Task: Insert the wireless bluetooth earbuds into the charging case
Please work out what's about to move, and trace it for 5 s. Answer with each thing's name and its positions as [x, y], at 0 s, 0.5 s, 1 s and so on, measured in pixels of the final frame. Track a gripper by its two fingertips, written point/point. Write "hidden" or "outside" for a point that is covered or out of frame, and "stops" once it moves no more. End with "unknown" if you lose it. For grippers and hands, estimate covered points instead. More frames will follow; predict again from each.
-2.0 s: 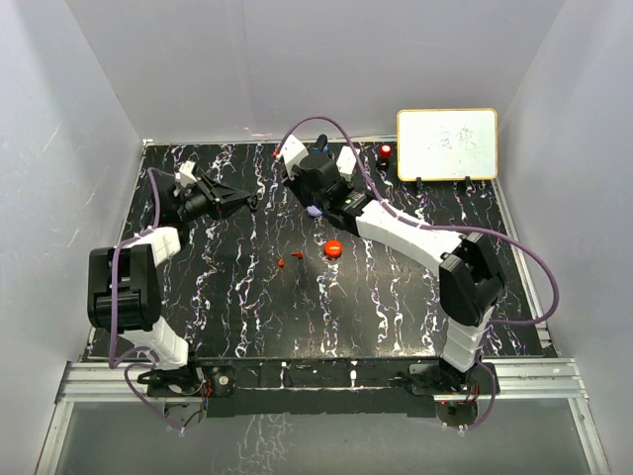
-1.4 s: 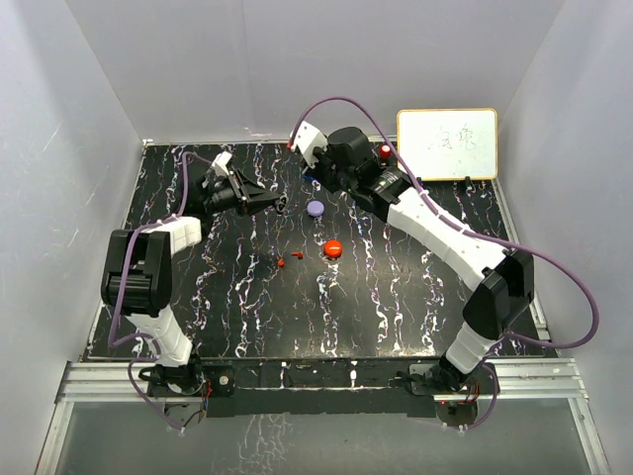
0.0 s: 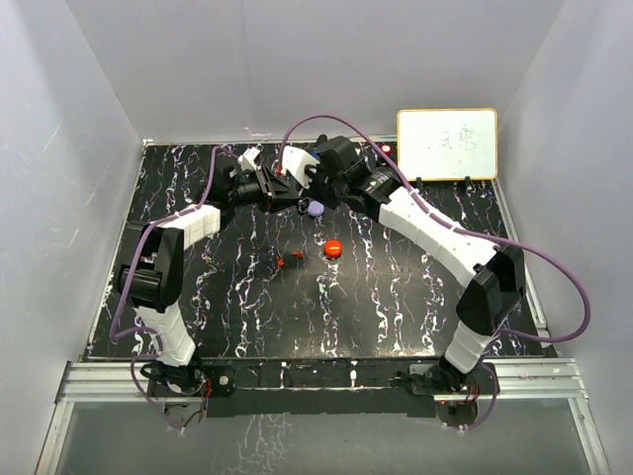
robot's right gripper: [316, 193]/[316, 191] [314, 200]/[315, 198] stops

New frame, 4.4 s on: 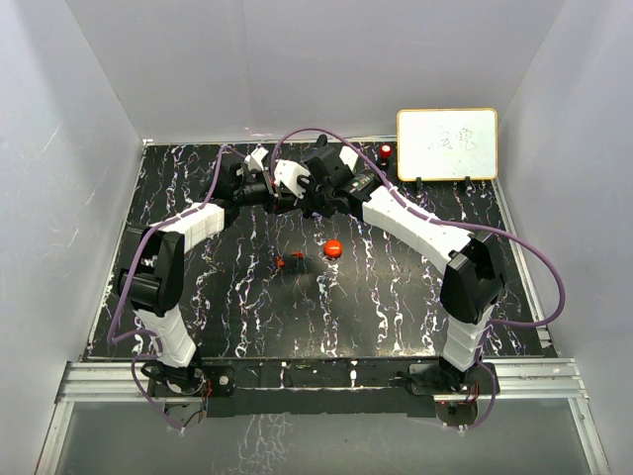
robot's right gripper: [313, 206]/[314, 204] [313, 205]/[313, 203] [312, 208]/[315, 201] [310, 202]/[319, 184] [321, 192]/[335, 174] [316, 202]/[330, 184] [316, 209]/[331, 192] [319, 208]/[334, 191] [320, 207]/[335, 191] [321, 206]/[336, 190] [330, 204]/[348, 191]

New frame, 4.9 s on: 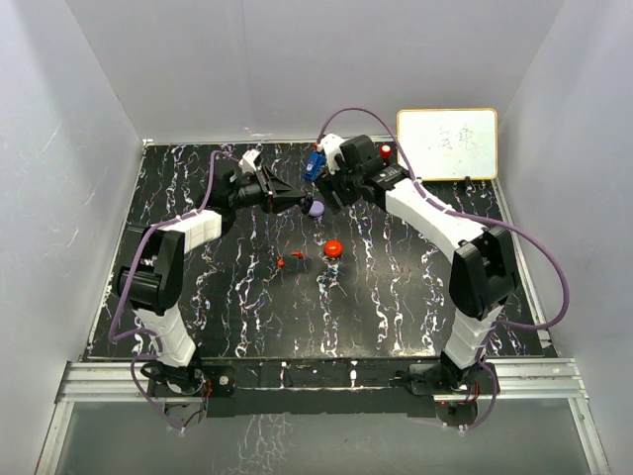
black charging case: [307, 204] [301, 188] [308, 183] [312, 186] [312, 187] [292, 189] [272, 192] [271, 212] stops
robot's left gripper: [305, 198]/[305, 195] [298, 186]/[297, 182] [309, 181]/[308, 177] [309, 187]/[308, 183] [308, 189]/[307, 186] [301, 194]/[300, 190] [268, 194]/[269, 191] [270, 213]/[271, 210] [265, 216]/[272, 204] [245, 196]/[256, 182] [245, 210]/[256, 196]
robot's right gripper: [328, 202]/[345, 188] [322, 210]/[340, 202] [304, 207]/[322, 197] [309, 195]/[329, 186] [315, 192]/[337, 183] [333, 188]/[356, 181] [334, 186]/[358, 178] [326, 213]/[348, 204] [324, 237]/[343, 229] [324, 251]/[342, 243] [321, 256]/[339, 249]

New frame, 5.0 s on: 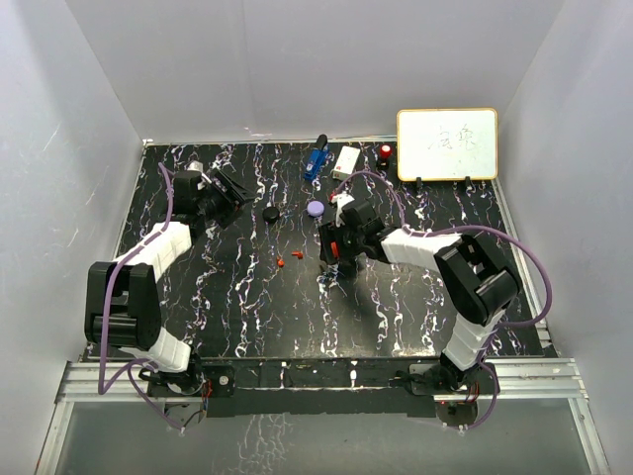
red charging case: [333, 248] [326, 251] [325, 250] [325, 250] [325, 250] [325, 250] [325, 250] hidden [329, 231] [332, 225] [336, 225]
robot's left gripper: [245, 210]/[256, 196] [247, 211]/[258, 197] [295, 210]/[310, 206] [314, 241]/[334, 245] [308, 243]/[333, 248] [312, 249]/[337, 255] [315, 250]/[332, 254] [318, 248]/[330, 251] [320, 232]/[333, 237] [326, 228]/[336, 233] [331, 230]/[342, 234]
robot's right gripper: [321, 256]/[339, 249] [314, 261]/[333, 254] [345, 214]/[369, 212] [351, 205]/[375, 205] [351, 205]/[374, 204] [351, 204]/[375, 204] [352, 207]/[376, 207] [351, 209]/[374, 209] [349, 218]/[366, 220] [346, 221]/[357, 223] [340, 217]/[349, 219]

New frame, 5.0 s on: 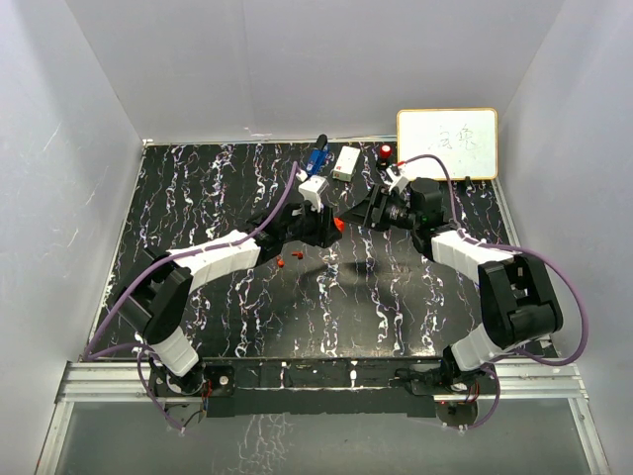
robot's left gripper: [331, 230]/[342, 234] [332, 228]/[343, 232] [333, 226]/[344, 231] [333, 226]/[344, 231] [310, 214]/[334, 220] [297, 220]/[322, 219] [302, 215]/[325, 214] [310, 221]/[333, 220] [312, 225]/[334, 224] [304, 224]/[328, 221] [275, 241]/[301, 238]
robot's right gripper: [340, 217]/[349, 219] [338, 219]/[345, 221] [338, 220]/[343, 221] [339, 220]/[341, 221] [342, 218]/[344, 218] [342, 216]/[344, 217] [341, 216]/[343, 217] [341, 215]/[342, 216] [340, 213]/[341, 214] stops

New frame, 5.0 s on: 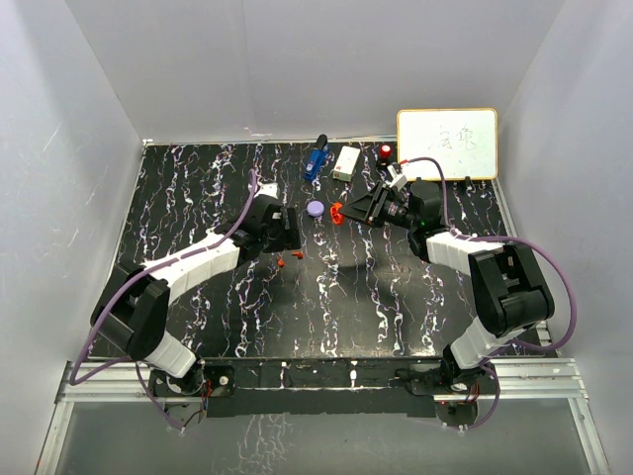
red charging case: [337, 213] [337, 214] [338, 214] [338, 214] [338, 214] [347, 210] [350, 211] stops
robot's left gripper: [274, 242]/[299, 240] [266, 257]/[291, 256] [272, 261]/[294, 260] [274, 262]/[295, 261] [281, 243]/[300, 243] [292, 242]/[307, 247] [297, 248]/[312, 254] [295, 250]/[308, 256] [296, 250]/[307, 255] stops
robot's right gripper: [340, 210]/[341, 211] [339, 211]/[341, 212] [340, 211]/[342, 212] [340, 211]/[342, 212] [340, 211]/[342, 212] [348, 208]/[350, 209] [352, 208]/[354, 209] stops

